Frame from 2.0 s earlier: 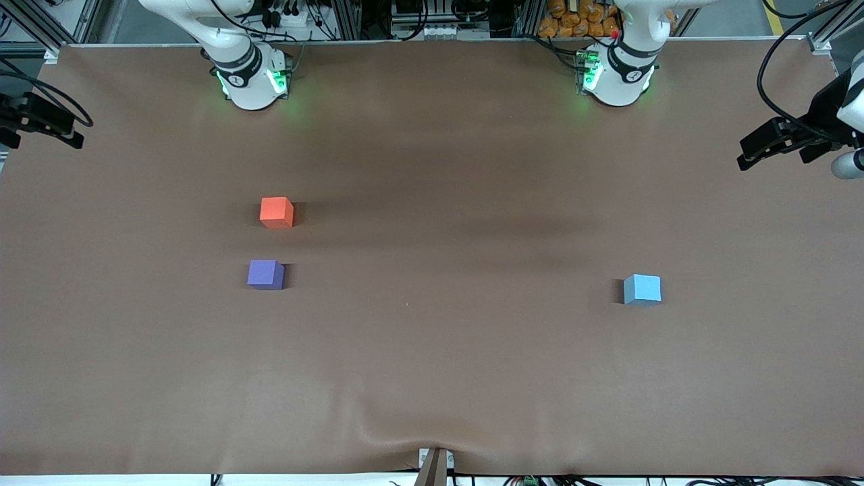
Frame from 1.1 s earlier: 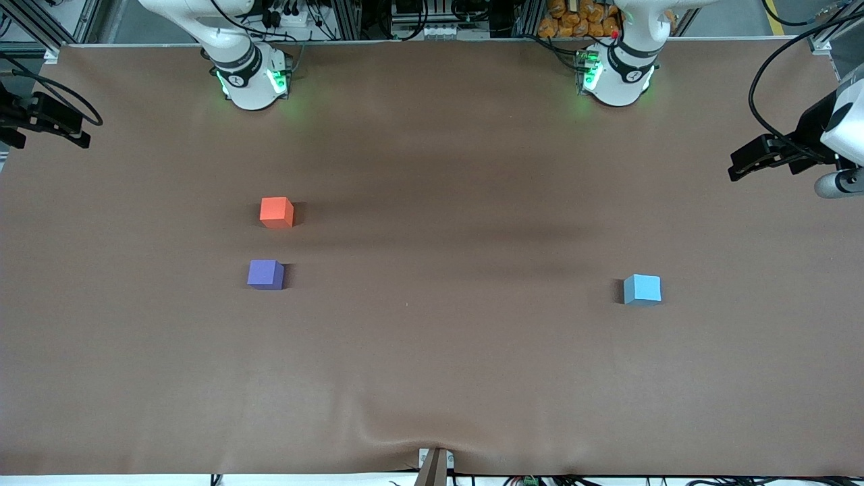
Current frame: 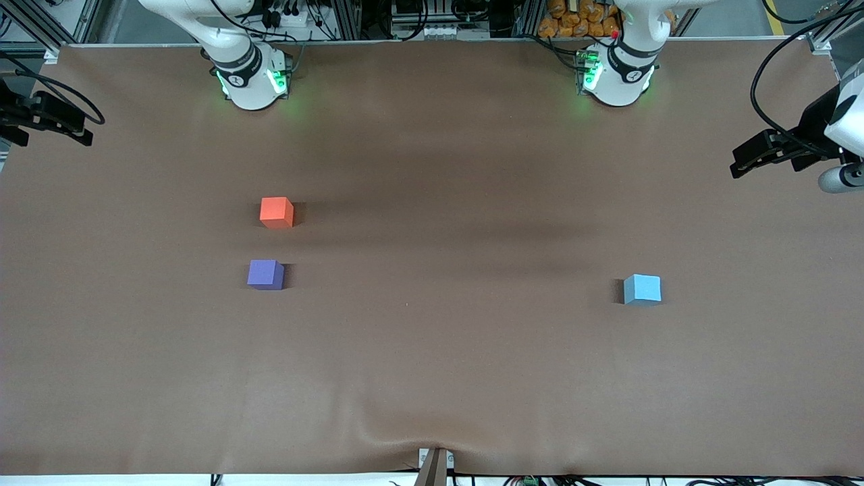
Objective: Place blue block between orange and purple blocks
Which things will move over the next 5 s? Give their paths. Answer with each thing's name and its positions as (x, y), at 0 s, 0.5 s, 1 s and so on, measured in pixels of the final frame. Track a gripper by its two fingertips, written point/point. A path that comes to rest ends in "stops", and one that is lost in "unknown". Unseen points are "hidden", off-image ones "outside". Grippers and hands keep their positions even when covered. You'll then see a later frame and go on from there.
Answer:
robot's left gripper: (735, 174)/(791, 167) (735, 173)/(791, 166) (701, 225)/(749, 219) (655, 277)/(695, 273) (644, 288)/(681, 287) (634, 288)/(670, 289) (623, 289)/(654, 290) (610, 293)/(631, 295) (508, 280)/(530, 286) (416, 252)/(437, 254) (403, 244)/(434, 244)
robot's right gripper: (30, 141)/(89, 140) (30, 140)/(89, 139) (31, 140)/(90, 139) (31, 140)/(90, 140) (32, 140)/(91, 139) (33, 140)/(92, 139) (33, 140)/(92, 139) (34, 140)/(92, 139) (35, 139)/(93, 138) (37, 139)/(96, 137) (50, 148)/(108, 146)

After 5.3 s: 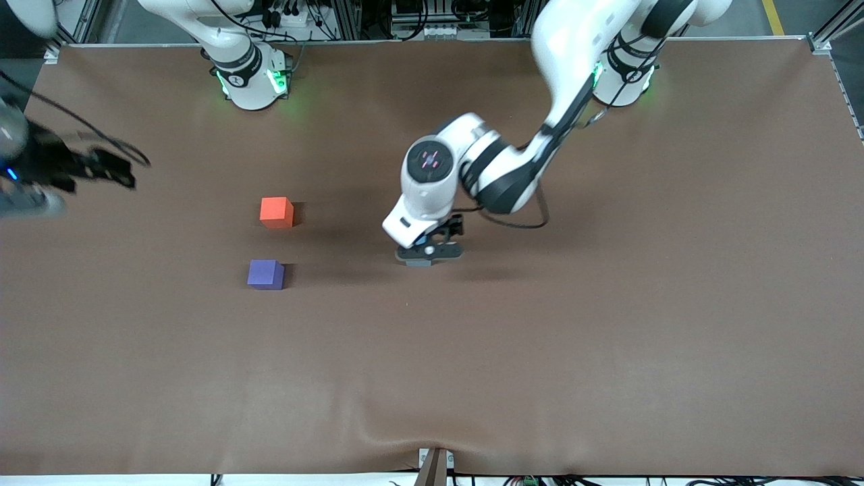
light blue block: (419, 250) (419, 250) (419, 250) (419, 250) (419, 250) (419, 250) (405, 254) (299, 248) (270, 244) (257, 241) (262, 240)
robot's left gripper: (407, 235)/(446, 234) (544, 248)/(595, 246) (672, 262)/(727, 256) (707, 244)/(764, 235) (714, 209)/(772, 202) stops
robot's right gripper: (77, 188)/(132, 184) (158, 242)/(208, 239) (298, 243)/(340, 241) (386, 246)/(424, 243) (397, 247)/(434, 245) (400, 248)/(433, 248) (394, 251)/(416, 252) (284, 241)/(308, 242) (240, 237)/(261, 238) (243, 237)/(263, 237) (249, 235)/(269, 235)

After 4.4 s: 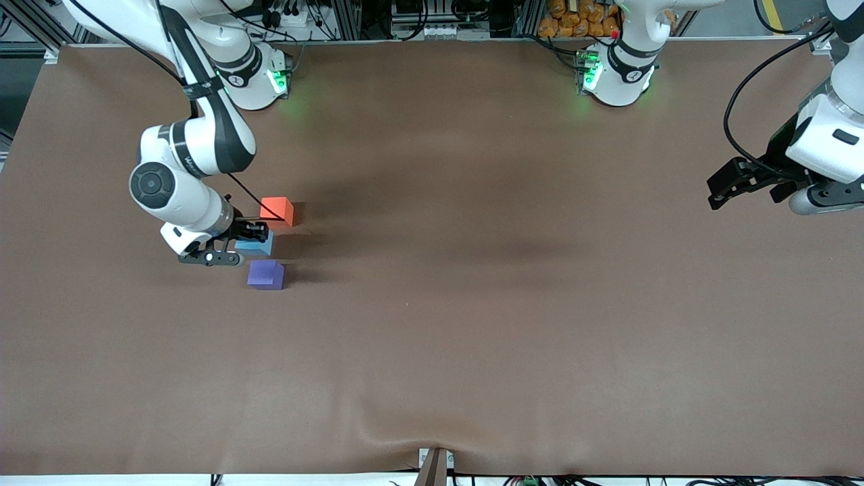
light blue block: (255, 242) (261, 240) (267, 239) stops
robot's left gripper: (714, 205)/(770, 198) (712, 205)/(768, 198) (712, 205)/(769, 199) (718, 206)/(774, 200) (720, 207)/(775, 200) (719, 207)/(775, 201) (719, 209)/(774, 202) (720, 209)/(775, 202) (721, 209)/(776, 202) (712, 198)/(768, 193) (722, 166)/(781, 164)
robot's right gripper: (241, 237)/(261, 238) (247, 235)/(267, 235) (254, 236)/(274, 236) (260, 239)/(279, 239) (253, 239)/(286, 239) (223, 254)/(264, 254) (127, 230)/(178, 234) (71, 186)/(125, 193) (49, 157)/(104, 159) (44, 150)/(101, 151) (42, 143)/(100, 144)

